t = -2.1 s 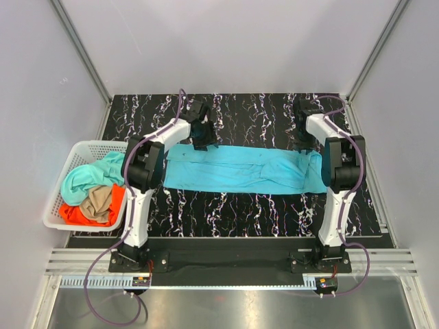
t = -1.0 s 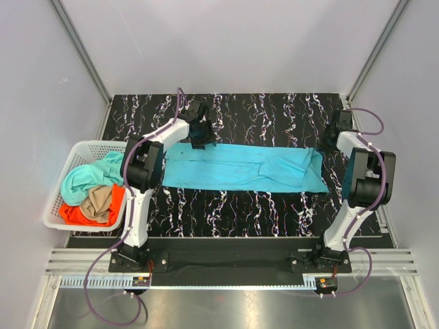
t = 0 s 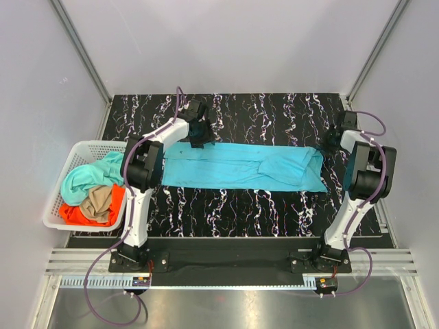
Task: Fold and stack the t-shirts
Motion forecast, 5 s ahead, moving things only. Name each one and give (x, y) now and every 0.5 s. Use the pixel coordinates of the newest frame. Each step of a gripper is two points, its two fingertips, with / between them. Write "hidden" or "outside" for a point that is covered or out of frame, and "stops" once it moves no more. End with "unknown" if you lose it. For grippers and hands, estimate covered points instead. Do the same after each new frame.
robot's left gripper: (203, 147)/(213, 144) (202, 146)/(212, 143) (203, 146)/(216, 142) (244, 156)/(255, 156) (251, 172)/(262, 171) (254, 168)/(265, 167) (256, 168)/(265, 167) (257, 169)/(264, 168) (263, 165)/(263, 165) (261, 162)/(261, 162) (257, 162)/(257, 162)
robot's right gripper: (318, 148)/(318, 148) (321, 150)/(321, 150) (322, 138)/(326, 143) (303, 159)/(307, 163) (298, 171)/(301, 175) (298, 175)/(302, 178) (298, 176)/(301, 179) (298, 176)/(300, 178) (297, 177)/(297, 178) (298, 174)/(298, 174) (296, 170)/(296, 170)

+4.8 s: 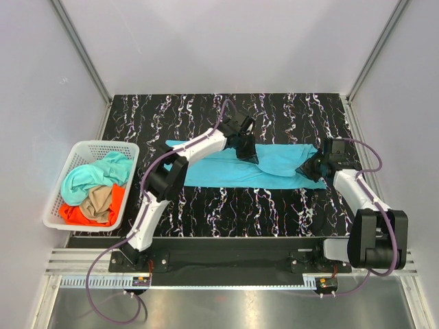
blue t-shirt: (241, 165) (241, 165) (241, 165) (241, 165) (241, 165) (241, 165) (243, 164) (244, 159) (239, 154) stops
robot's left gripper: (258, 162)/(258, 162) (255, 163)/(255, 163) (253, 162)/(253, 162) (243, 165)/(253, 165) (223, 150)/(234, 149) (201, 147)/(212, 143) (201, 145)/(211, 142) (199, 145)/(209, 141) (196, 144)/(207, 140) (184, 153)/(198, 150) (185, 182)/(198, 180)
robot's right gripper: (297, 170)/(297, 170) (294, 178)/(294, 178) (291, 179)/(291, 179) (292, 169)/(299, 176) (308, 152)/(315, 157) (310, 144)/(314, 148) (316, 147)/(316, 147) (317, 137)/(317, 137) (311, 118)/(312, 120) (319, 114)/(327, 123) (317, 142)/(323, 150)

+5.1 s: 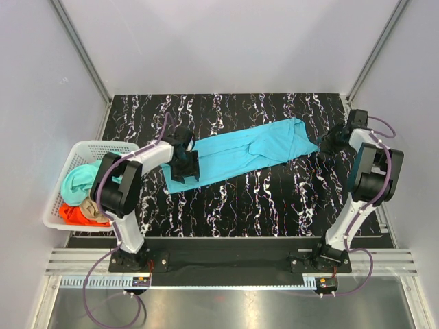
blue t-shirt: (238, 152) (239, 152) (246, 151) (255, 147) (255, 147) (255, 147) (255, 147) (255, 147) (255, 148) (258, 154) (266, 172)
robot's left gripper: (185, 182)/(198, 180) (181, 183)/(196, 181) (189, 187)/(204, 186) (200, 187)/(213, 187) (202, 193)/(216, 192) (171, 153)/(184, 148) (172, 154)/(184, 148) (171, 153)/(184, 147) (171, 153)/(183, 147) (178, 163)/(190, 158) (198, 201)/(211, 201)
robot's right gripper: (316, 141)/(322, 150) (319, 145)/(319, 145) (321, 130)/(321, 130) (324, 112)/(331, 117) (318, 122)/(329, 133) (238, 158)/(249, 169) (210, 181)/(215, 185) (209, 192)/(216, 198) (211, 195)/(216, 200) (232, 211)/(232, 211) (268, 233)/(268, 233)

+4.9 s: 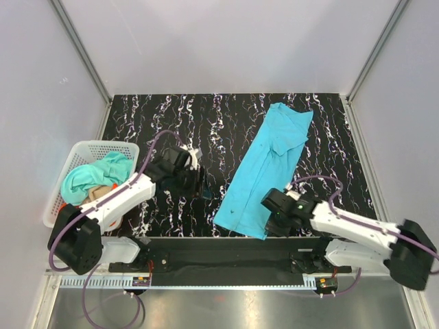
blue t-shirt: (266, 171) (267, 174) (268, 174) (268, 174) (268, 174) (268, 174) (263, 175) (250, 171) (242, 171) (239, 171) (239, 171)
robot's left gripper: (198, 196)/(211, 197) (207, 208)/(220, 209) (213, 217)/(225, 218) (219, 220)/(226, 221) (224, 222)/(224, 222) (226, 222)/(226, 222) (219, 220)/(219, 220) (210, 223)/(210, 223) (210, 228)/(210, 228) (201, 228)/(212, 227) (200, 230)/(211, 229)
robot's right gripper: (266, 234)/(266, 234) (272, 236)/(281, 241) (271, 239)/(282, 245) (270, 237)/(281, 243) (281, 171)/(297, 183) (277, 127)/(292, 133) (268, 131)/(281, 135) (249, 121)/(261, 125) (228, 121)/(239, 122) (237, 114)/(255, 118) (251, 131)/(265, 138)

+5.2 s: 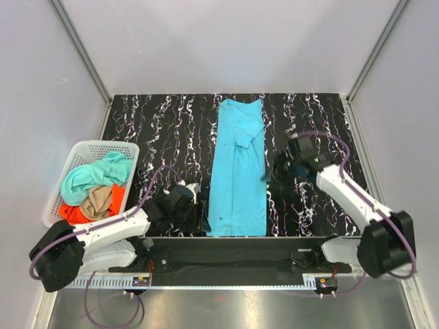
blue t-shirt: (239, 171) (239, 171) (239, 171) (239, 171) (239, 171) (239, 171) (239, 171) (239, 170) (239, 167) (239, 152) (240, 145)
robot's left gripper: (200, 230)/(211, 230) (205, 232)/(214, 232) (207, 232)/(214, 232) (204, 232)/(213, 232) (205, 233)/(212, 232) (205, 233)/(210, 232) (210, 232)/(211, 232) (208, 233)/(208, 233) (215, 216)/(215, 216) (215, 176)/(215, 176) (219, 148)/(219, 148)
robot's right gripper: (261, 179)/(269, 184) (263, 224)/(272, 228) (258, 230)/(267, 235) (259, 230)/(267, 234) (260, 230)/(266, 234) (263, 231)/(269, 234) (264, 231)/(265, 232) (266, 231)/(266, 231) (259, 216)/(259, 216) (259, 171)/(259, 171) (263, 147)/(263, 147)

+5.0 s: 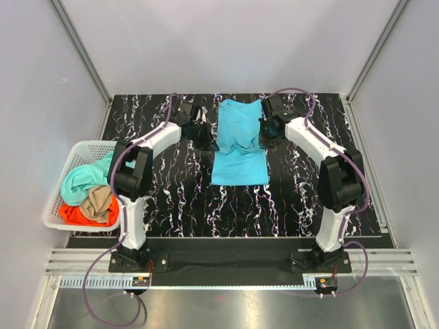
robot's left gripper: (219, 149)/(219, 149) (217, 140)/(217, 140) (217, 139)/(217, 139) (207, 136)/(213, 133) (218, 144)/(222, 143) (221, 137)/(226, 136) (216, 128)/(221, 126) (218, 132)/(223, 130) (216, 137)/(222, 135) (206, 143)/(216, 140) (209, 172)/(218, 170)
robot's right gripper: (262, 147)/(262, 147) (265, 144)/(265, 144) (262, 139)/(262, 139) (262, 130)/(268, 130) (263, 145)/(264, 145) (260, 135)/(261, 136) (260, 125)/(262, 125) (260, 140)/(260, 140) (267, 144)/(268, 144) (267, 145)/(275, 147) (263, 165)/(271, 167)

